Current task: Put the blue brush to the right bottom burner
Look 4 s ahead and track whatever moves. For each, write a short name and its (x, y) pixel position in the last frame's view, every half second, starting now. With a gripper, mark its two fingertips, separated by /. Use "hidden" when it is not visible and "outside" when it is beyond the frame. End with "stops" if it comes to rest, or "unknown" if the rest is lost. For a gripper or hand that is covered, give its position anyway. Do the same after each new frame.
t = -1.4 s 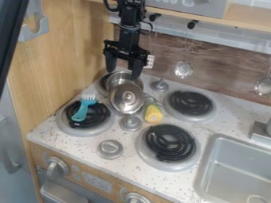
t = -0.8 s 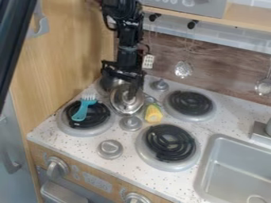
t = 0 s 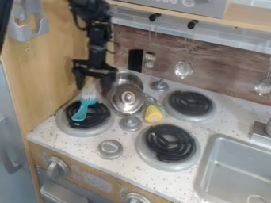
blue brush with white bristles: (85, 107) (84, 106) (82, 105) (87, 101) (127, 111) (150, 130) (155, 143) (158, 143) (160, 142)
black robot gripper: (80, 89)/(105, 96) (75, 101)/(99, 106) (73, 110)/(89, 113) (80, 105)/(94, 107) (120, 114)/(132, 118) (142, 133)/(154, 140) (145, 145)/(158, 154) (149, 144)/(162, 151) (151, 131)/(179, 143)

